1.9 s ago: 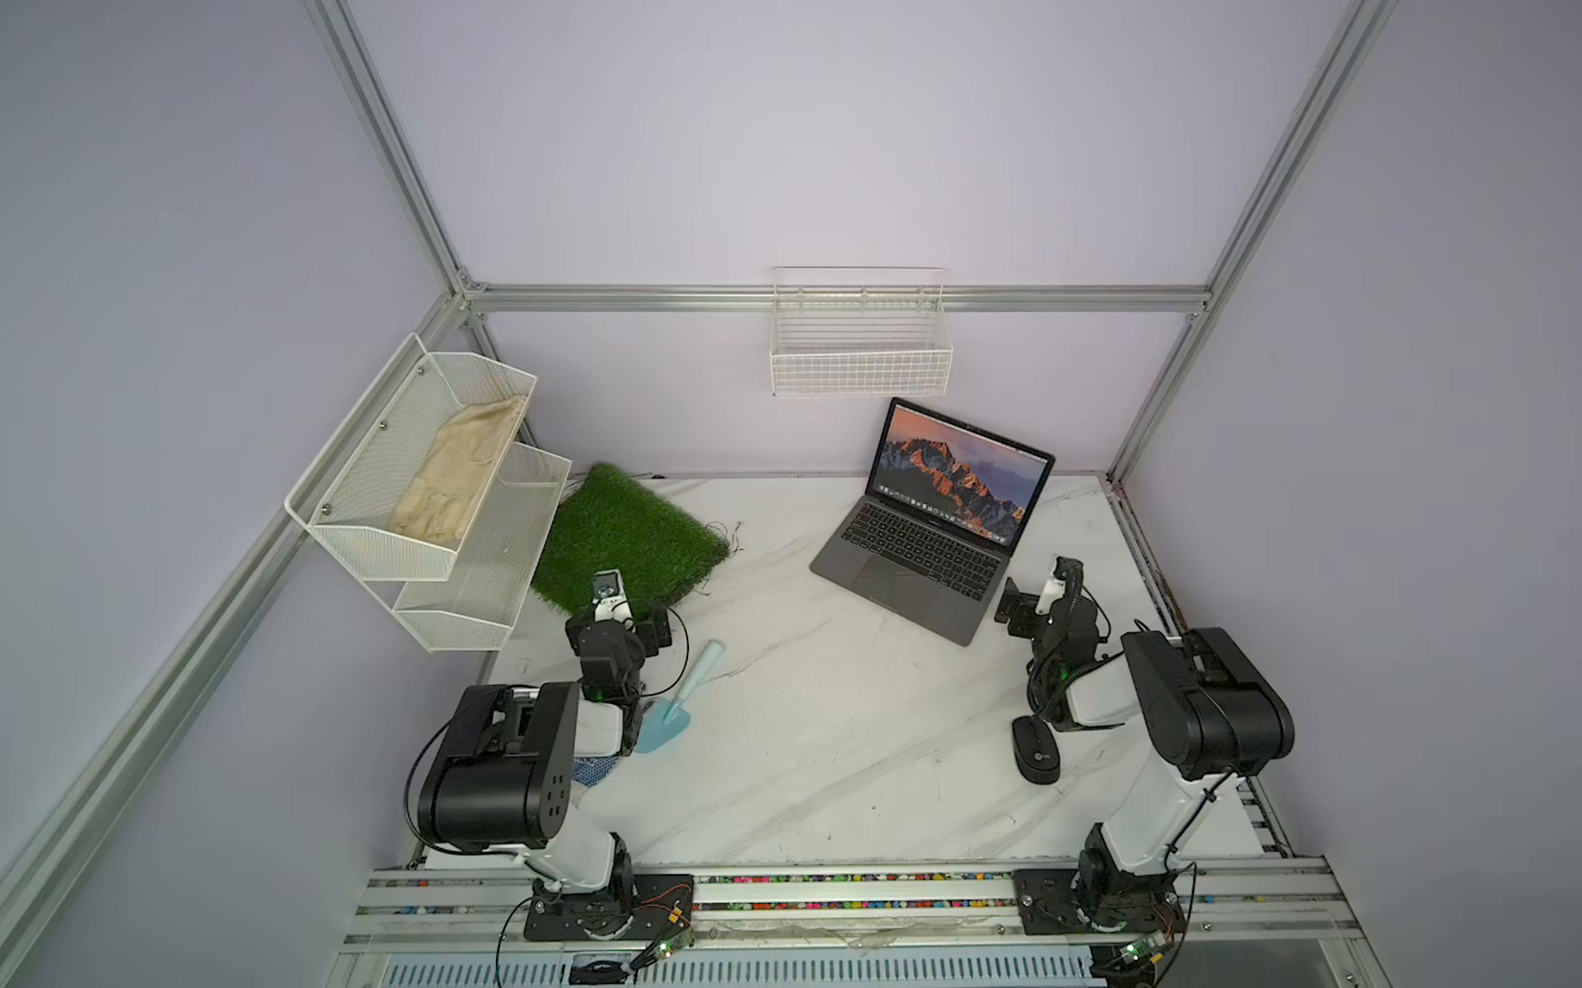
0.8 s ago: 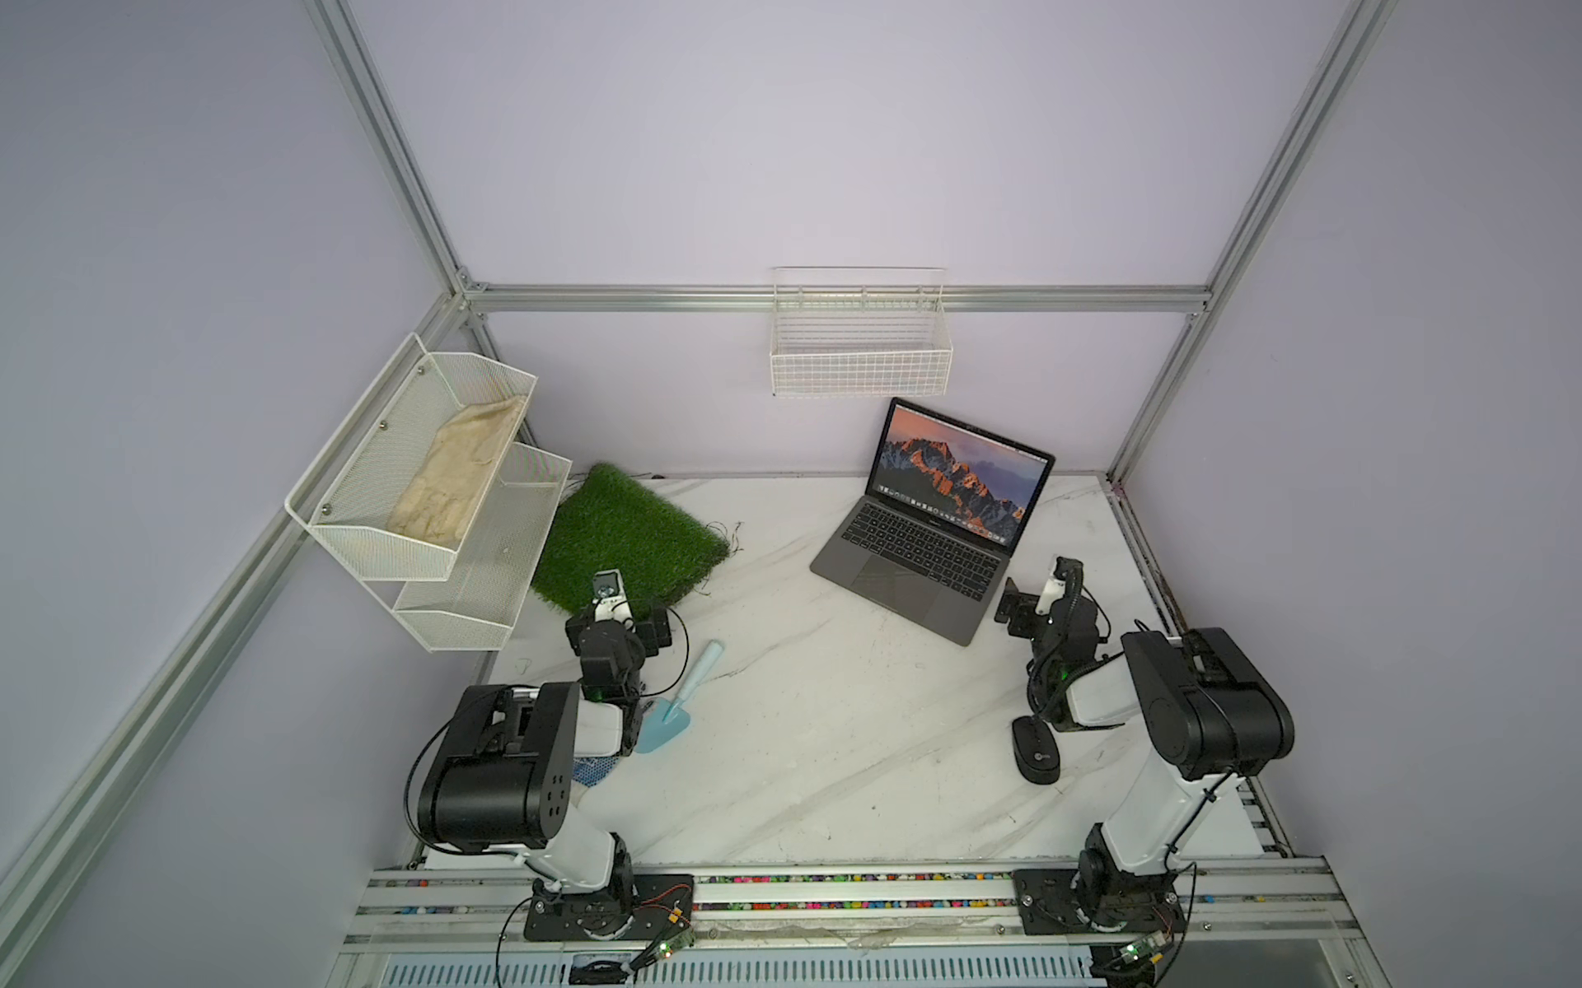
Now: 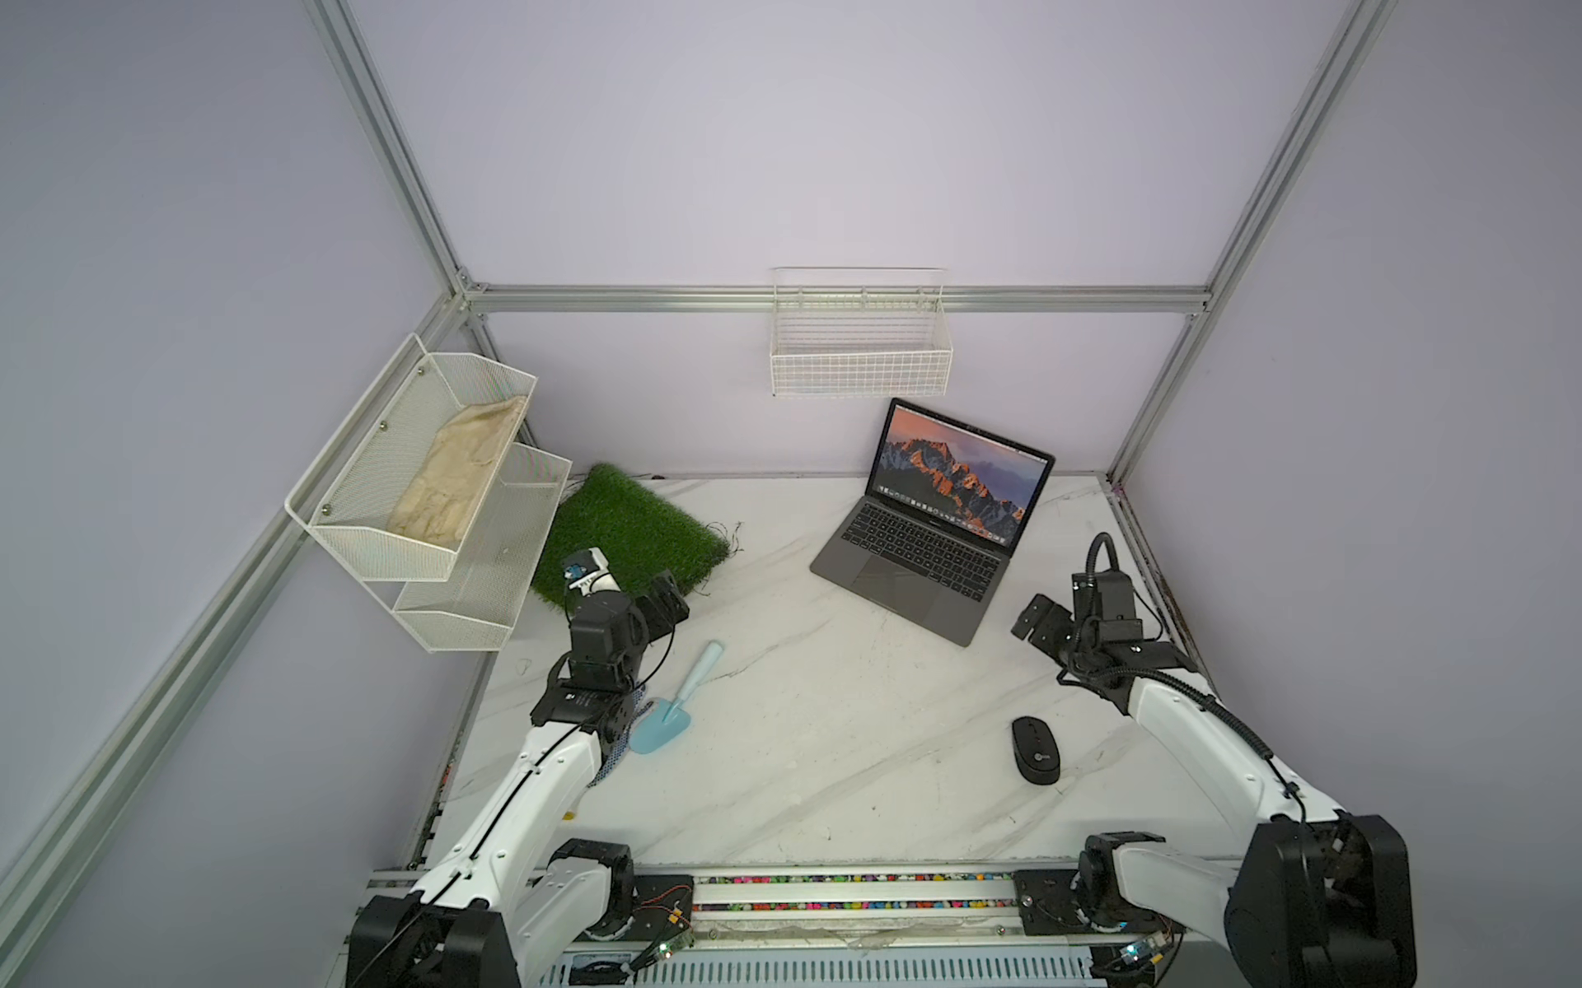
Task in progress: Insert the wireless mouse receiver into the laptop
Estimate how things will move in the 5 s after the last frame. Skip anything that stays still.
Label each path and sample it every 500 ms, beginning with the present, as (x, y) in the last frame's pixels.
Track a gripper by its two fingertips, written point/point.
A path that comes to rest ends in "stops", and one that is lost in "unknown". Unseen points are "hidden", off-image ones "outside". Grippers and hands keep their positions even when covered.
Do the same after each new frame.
black wireless mouse: (1036, 748) (1031, 748) (1006, 739) (952, 636) (913, 578) (909, 596) (906, 614) (906, 593) (843, 573) (826, 587) (832, 599)
robot's left gripper: (612, 602)/(668, 574) (654, 628)/(704, 600) (670, 630)/(717, 603) (693, 612)/(743, 601) (804, 538)/(838, 595) (877, 573)/(878, 617) (883, 593)/(881, 621) (886, 593)/(886, 607) (834, 588)/(841, 596) (822, 609)/(827, 612) (824, 613)/(829, 617)
robot's right gripper: (1025, 616)/(1076, 652) (1000, 723)/(1056, 761) (992, 740)/(1035, 762) (971, 694)/(1008, 710) (886, 566)/(916, 556) (881, 617)/(903, 597) (882, 635)/(901, 613) (884, 612)/(910, 591) (898, 604)/(935, 571) (839, 627)/(864, 575) (830, 605)/(845, 571)

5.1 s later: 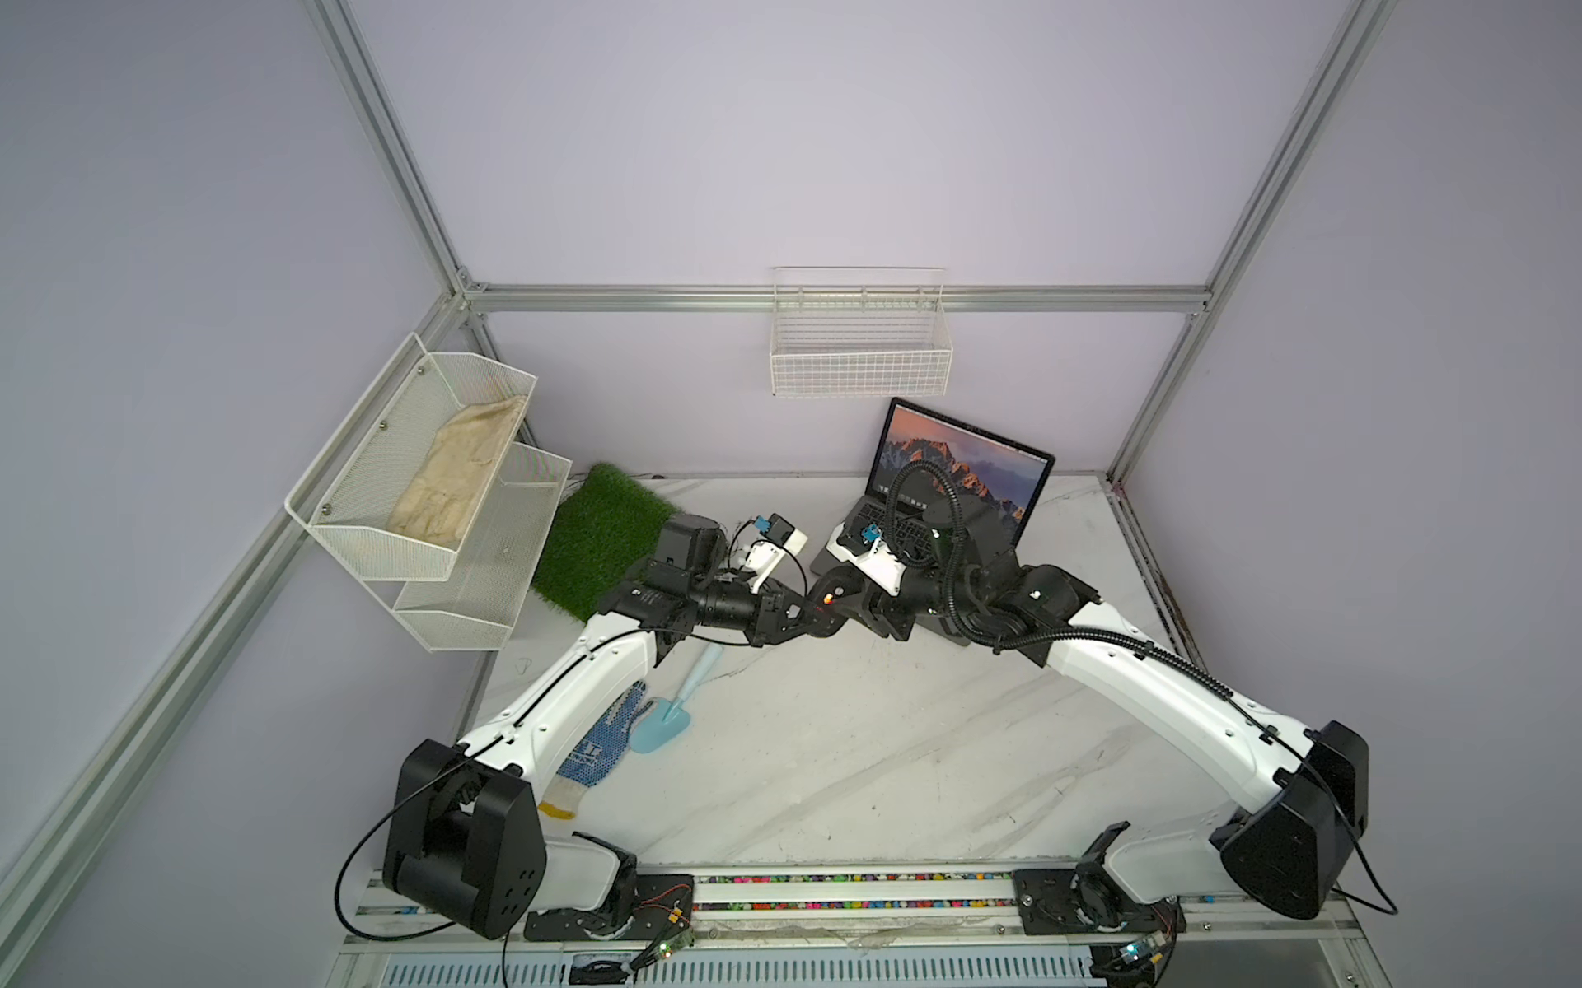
black wireless mouse: (833, 600) (833, 610) (835, 610) (828, 608) (801, 585) (780, 577) (794, 585) (827, 604) (845, 596) (846, 577) (843, 575)
black mouse battery cover: (843, 585) (846, 595) (848, 595) (868, 588) (942, 598) (1006, 674) (1021, 689) stops
robot's left gripper: (824, 614)/(829, 618) (825, 620)/(829, 625) (823, 621)/(828, 627) (817, 617)/(822, 623) (790, 599)/(799, 603) (770, 590)/(781, 591) (786, 591)/(796, 594) (816, 618)/(824, 623) (843, 603)/(851, 611) (847, 573)/(857, 581) (843, 572)/(857, 583)
robot's right gripper: (831, 606)/(845, 572) (837, 615)/(848, 582) (843, 613)/(852, 586) (865, 596)/(867, 592) (933, 586)/(938, 583) (1017, 672)/(1022, 673) (1013, 679)/(1033, 682) (944, 564)/(996, 582) (849, 560)/(885, 562) (839, 563)/(872, 565) (842, 550)/(867, 552)

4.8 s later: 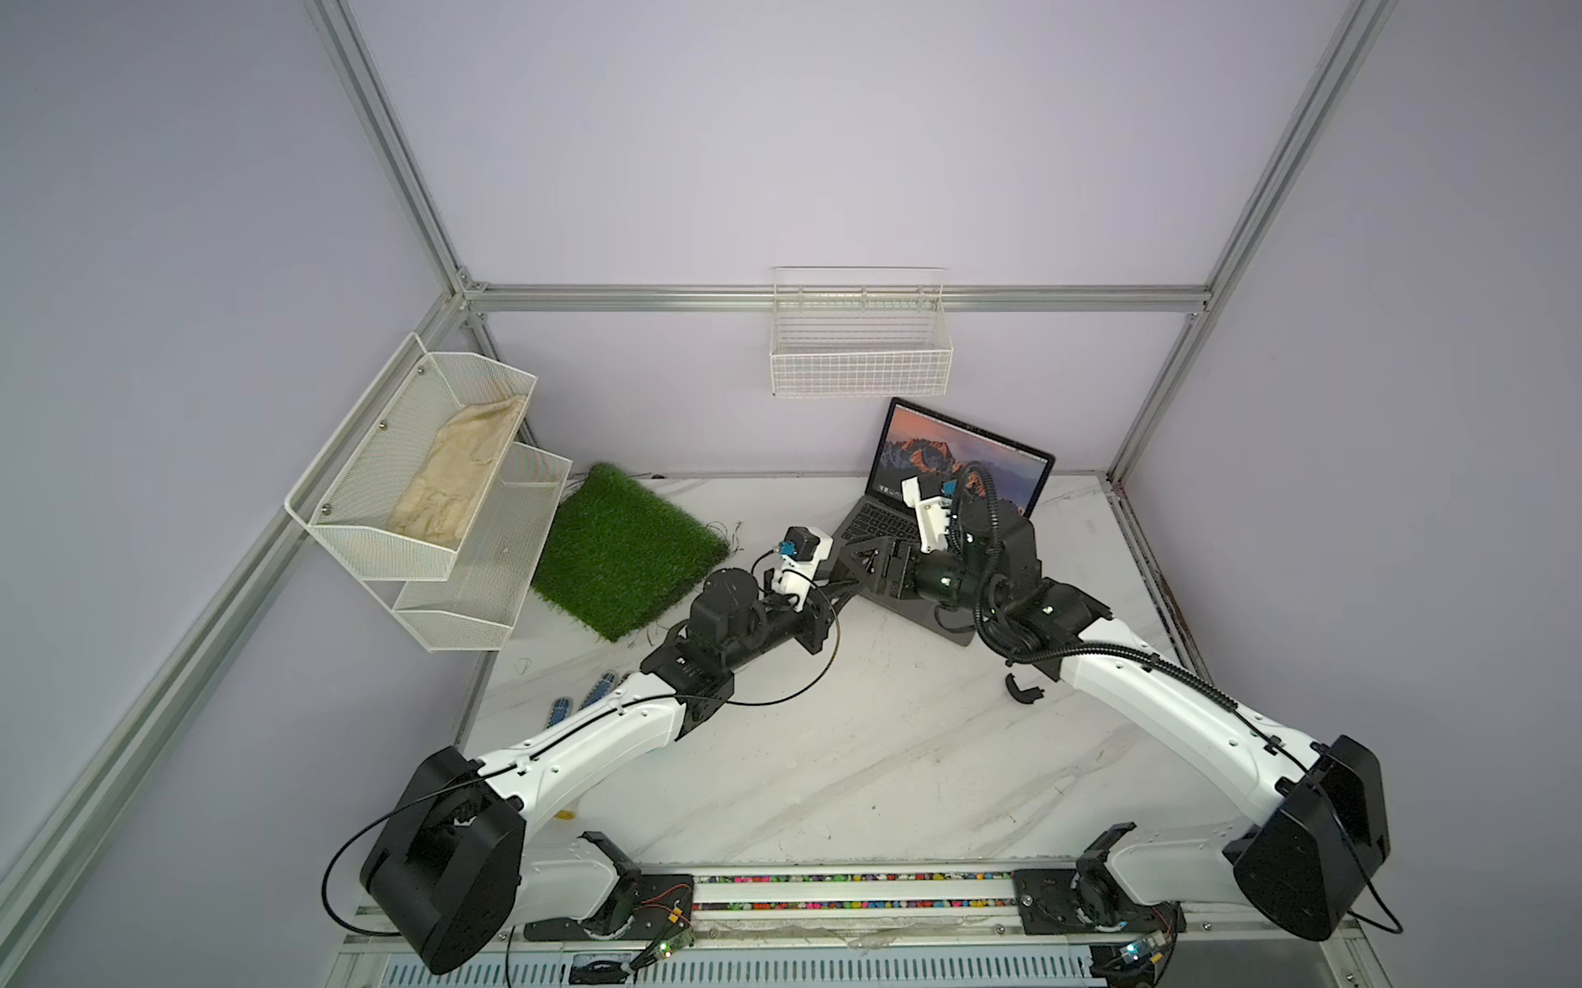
black wireless mouse: (843, 576) (843, 573) (841, 573) (846, 571) (849, 547) stops
robot's left gripper: (846, 576)/(856, 584) (840, 565)/(864, 584) (842, 569)/(857, 580) (849, 567)/(864, 579) (840, 540)/(858, 549) (827, 531)/(845, 538) stops
robot's right gripper: (842, 552)/(869, 554) (841, 562)/(867, 555) (827, 568)/(853, 556) (824, 567)/(857, 557) (881, 511)/(900, 531) (868, 527)/(870, 548) (858, 526)/(858, 542) (852, 522)/(852, 536) (851, 520)/(851, 533) (856, 526)/(857, 534) (873, 523)/(874, 532)

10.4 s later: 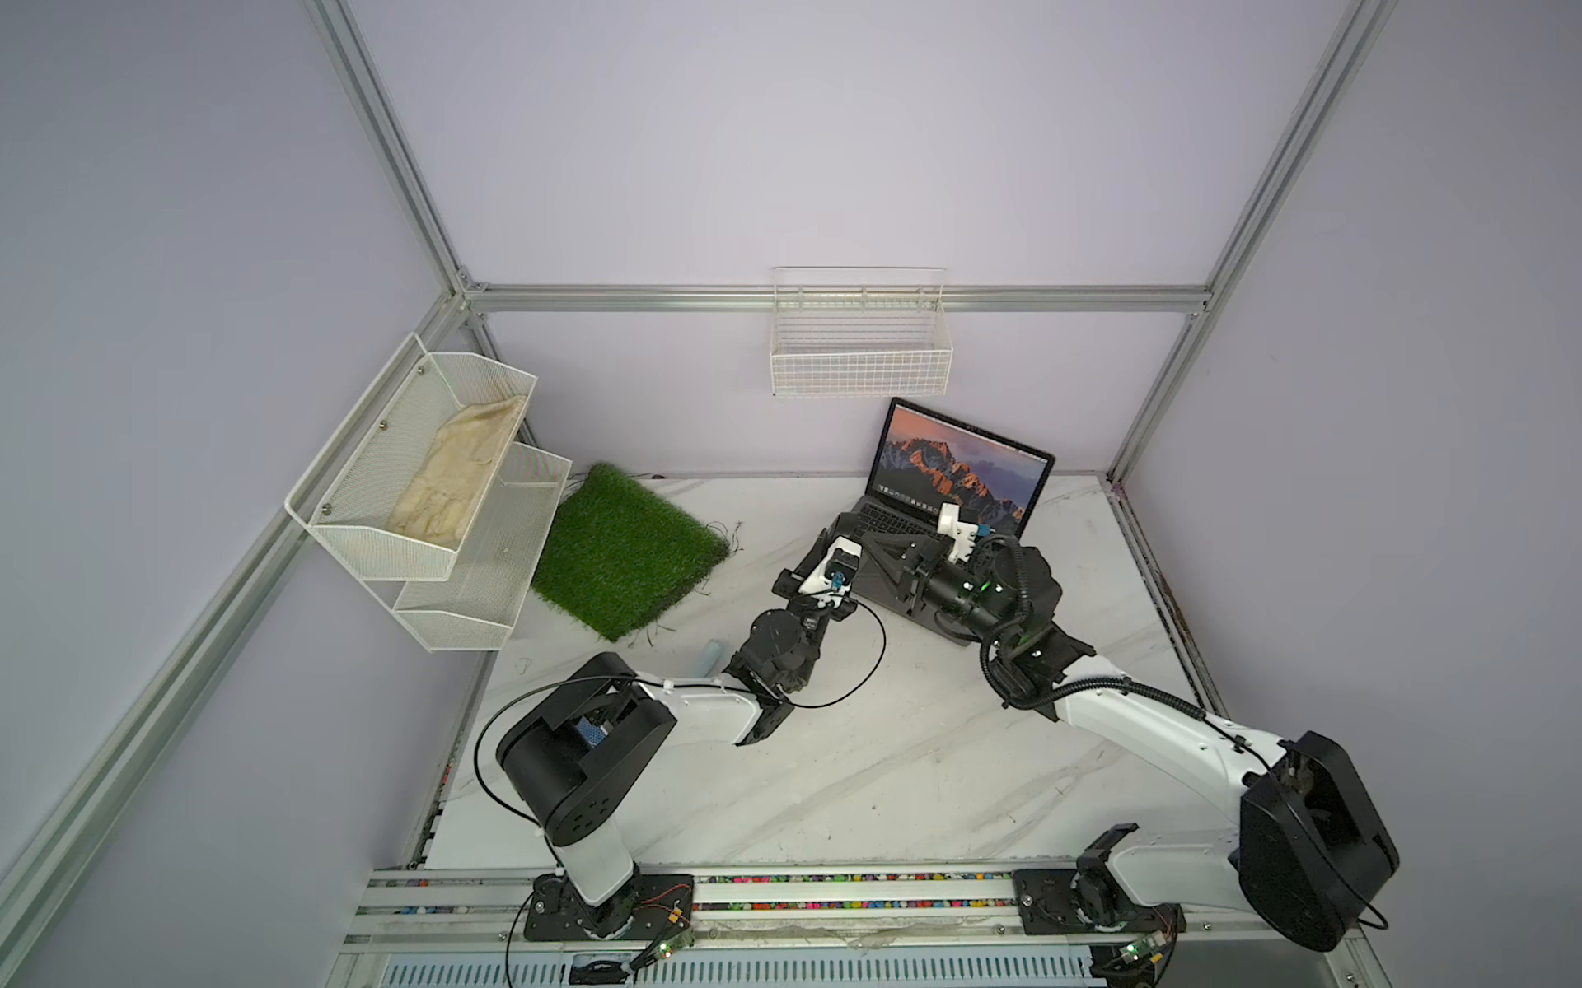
robot's right gripper: (867, 535)/(866, 542) (873, 519)/(874, 563) (870, 530)/(875, 576) (867, 525)/(870, 569) (861, 529)/(864, 573) (853, 527)/(860, 572) (848, 532)/(861, 577) (890, 549)/(911, 597) (872, 520)/(872, 551) (860, 530)/(859, 547) (855, 531)/(855, 544)

